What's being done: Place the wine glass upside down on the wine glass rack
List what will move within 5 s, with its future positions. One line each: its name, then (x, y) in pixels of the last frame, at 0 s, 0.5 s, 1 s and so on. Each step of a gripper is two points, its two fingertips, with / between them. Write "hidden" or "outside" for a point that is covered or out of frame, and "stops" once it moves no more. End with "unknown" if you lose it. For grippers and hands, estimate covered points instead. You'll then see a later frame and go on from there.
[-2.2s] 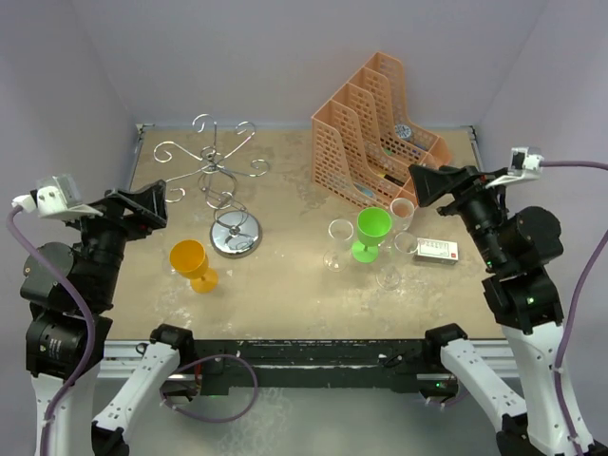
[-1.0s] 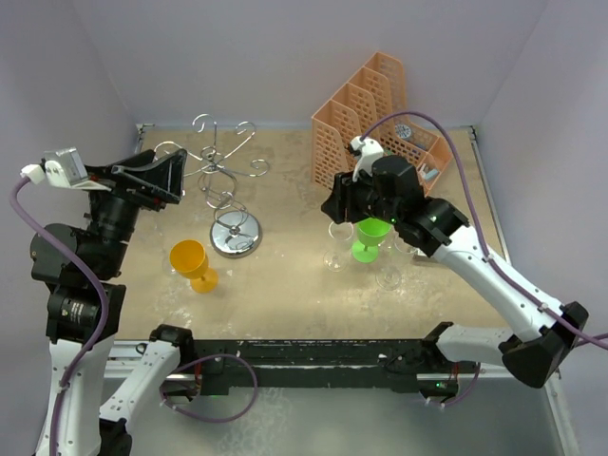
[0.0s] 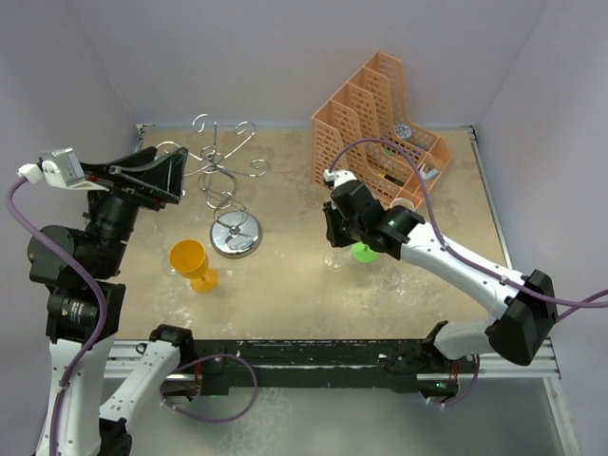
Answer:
clear wine glass: (338, 244) (338, 236) (343, 198) (352, 154) (351, 143) (347, 137) (336, 136) (326, 136) (315, 150) (311, 175) (311, 199)
robot's left gripper: (155, 145)/(183, 146) (161, 144)/(189, 147) (201, 128)/(215, 128) (257, 125)/(256, 121) (313, 134)/(315, 124) (312, 117)/(312, 103) (302, 102)/(301, 97) (301, 99)/(301, 98) (294, 99)/(296, 98) (321, 142)/(322, 144) (325, 165)/(327, 167)
robot's right gripper: (329, 235)/(333, 233) (328, 229)/(329, 229) (336, 192)/(337, 192) (374, 160)/(374, 160) (391, 147)/(392, 147) (378, 148)/(378, 148) (359, 159)/(359, 158) (357, 166)/(357, 165) (364, 187)/(373, 179) (333, 191)/(347, 175) (309, 195)/(316, 183)

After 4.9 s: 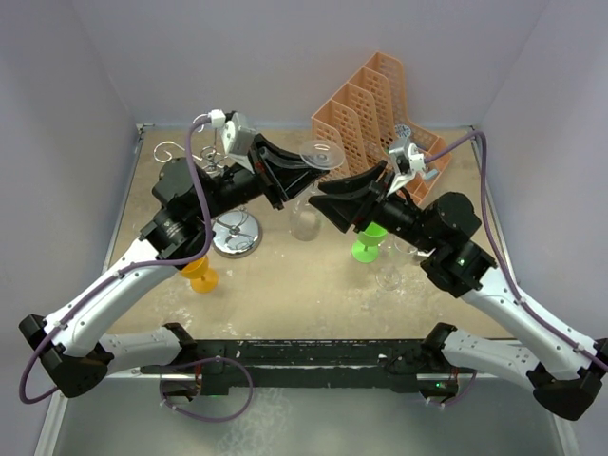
clear wine glass: (311, 199) (314, 201) (311, 203) (317, 199) (300, 189) (284, 180) (273, 185) (264, 190) (261, 196) (264, 196) (265, 192)
robot's left gripper: (325, 163)/(326, 166) (325, 168)/(326, 171) (323, 170)/(324, 172) (285, 151)/(300, 165) (200, 153)/(222, 161) (200, 153)/(223, 159) (199, 151)/(222, 157) (196, 150)/(220, 155) (194, 150)/(218, 155) (192, 150)/(216, 155) (188, 150)/(212, 155)
robot's right gripper: (310, 197)/(318, 185) (306, 187)/(309, 182) (304, 186)/(304, 185) (313, 179)/(314, 179) (296, 171)/(296, 171) (273, 166)/(273, 165) (263, 169)/(263, 168) (251, 180)/(252, 179) (249, 185)/(249, 184) (254, 186)/(254, 185) (256, 176)/(256, 175)

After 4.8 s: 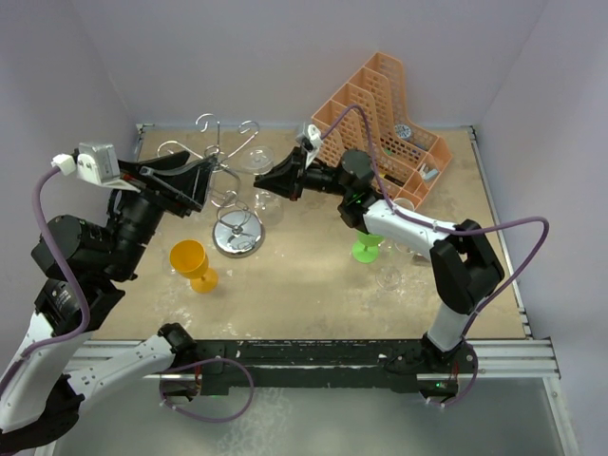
green plastic wine glass: (371, 233) (371, 233) (371, 233) (371, 233) (371, 233) (371, 233) (371, 233) (371, 233) (371, 232) (365, 223) (366, 174)
robot's left gripper: (189, 150)/(213, 155) (188, 151)/(212, 156) (187, 151)/(211, 156) (187, 151)/(211, 156) (185, 151)/(211, 156) (185, 157)/(213, 163) (179, 180)/(210, 186) (182, 177)/(214, 184) (185, 175)/(214, 181) (200, 167)/(229, 174) (234, 152)/(254, 158)
robot's right gripper: (255, 180)/(255, 179) (259, 177)/(259, 177) (262, 173)/(262, 172) (261, 174)/(262, 174) (257, 180)/(262, 171) (274, 194)/(286, 176) (329, 184)/(348, 183) (352, 208)/(366, 209) (354, 212)/(360, 213) (356, 209)/(357, 209) (378, 166)/(378, 166)

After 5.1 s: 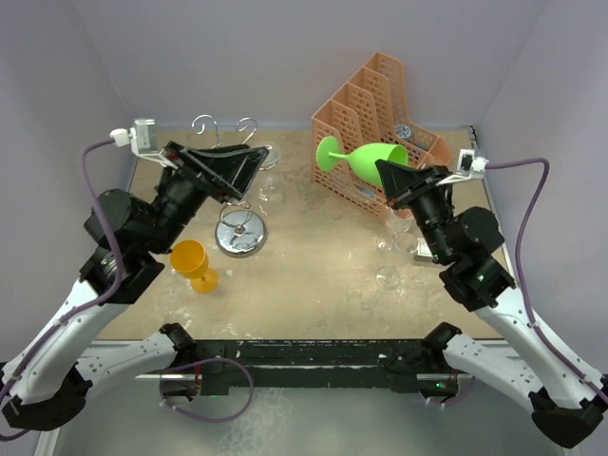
green plastic wine glass: (367, 161) (362, 147) (343, 152) (333, 152) (323, 151) (308, 161) (301, 187) (307, 199) (308, 203) (312, 206) (321, 199)
robot's left gripper: (250, 145)/(267, 148) (305, 154)/(311, 146) (298, 146)/(299, 137) (298, 140)/(299, 136) (295, 127)/(295, 126) (286, 130)/(287, 130) (304, 168)/(306, 169) (316, 184)/(317, 187) (321, 191)/(323, 194) (318, 195)/(321, 202) (297, 197)/(310, 215)
robot's right gripper: (380, 159)/(380, 159) (388, 152)/(388, 152) (369, 163)/(369, 163) (354, 175)/(354, 175) (348, 183)/(349, 180) (373, 186)/(384, 178) (349, 159)/(360, 157) (340, 181)/(346, 177) (330, 180)/(335, 176) (325, 188)/(325, 188) (333, 190)/(333, 190)

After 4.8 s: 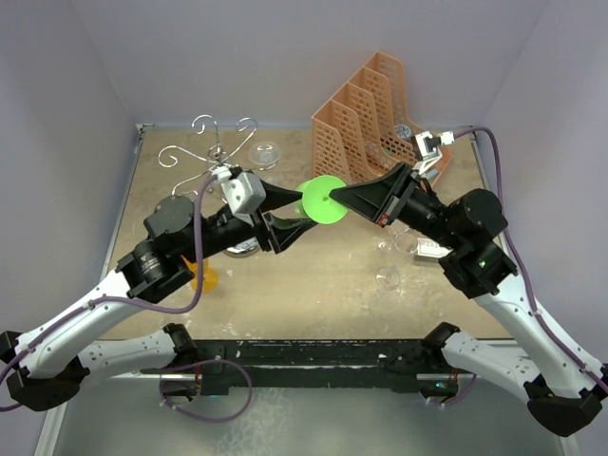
green plastic wine glass: (319, 200) (325, 196) (332, 193) (329, 196) (326, 197) (332, 187) (278, 149) (217, 109) (158, 89) (122, 136) (136, 181)
robot's left gripper: (304, 196)/(316, 218) (303, 200)/(313, 209) (299, 198)/(304, 205) (309, 192)/(318, 196) (316, 194)/(318, 195) (327, 183)/(327, 183) (310, 113)/(311, 113) (245, 52)/(247, 51) (164, 58)/(165, 56) (121, 113)/(122, 112) (143, 159)/(144, 158)
robot's right gripper: (332, 190)/(332, 190) (337, 188)/(337, 188) (343, 184)/(343, 184) (336, 188)/(336, 188) (332, 188)/(332, 188) (337, 189)/(339, 187) (391, 190)/(394, 181) (377, 182)/(382, 175) (367, 179)/(374, 174) (364, 179)/(371, 174) (349, 177)/(358, 174)

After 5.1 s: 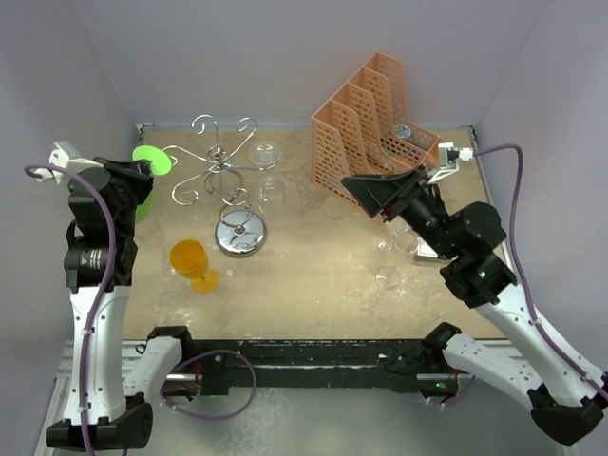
green plastic wine glass: (139, 187) (161, 192) (169, 183) (183, 171) (183, 165) (169, 162) (163, 169) (168, 174) (169, 185) (175, 181) (178, 180)
robot's left gripper: (143, 163)/(144, 161) (161, 168)/(162, 167) (169, 162)/(169, 161) (176, 152)/(176, 151) (174, 146)/(174, 144) (164, 141)/(164, 140) (160, 148)/(161, 147) (165, 152)/(166, 151) (167, 166)/(168, 163) (160, 180)/(167, 166) (141, 174)/(160, 161)
robot's right gripper: (344, 177)/(353, 174) (341, 178)/(351, 174) (343, 178)/(352, 174) (343, 179)/(352, 175) (343, 180)/(352, 176) (347, 180)/(356, 176) (348, 181)/(358, 177) (348, 181)/(357, 177) (345, 181)/(355, 177) (342, 181)/(352, 178) (360, 180)/(378, 183)

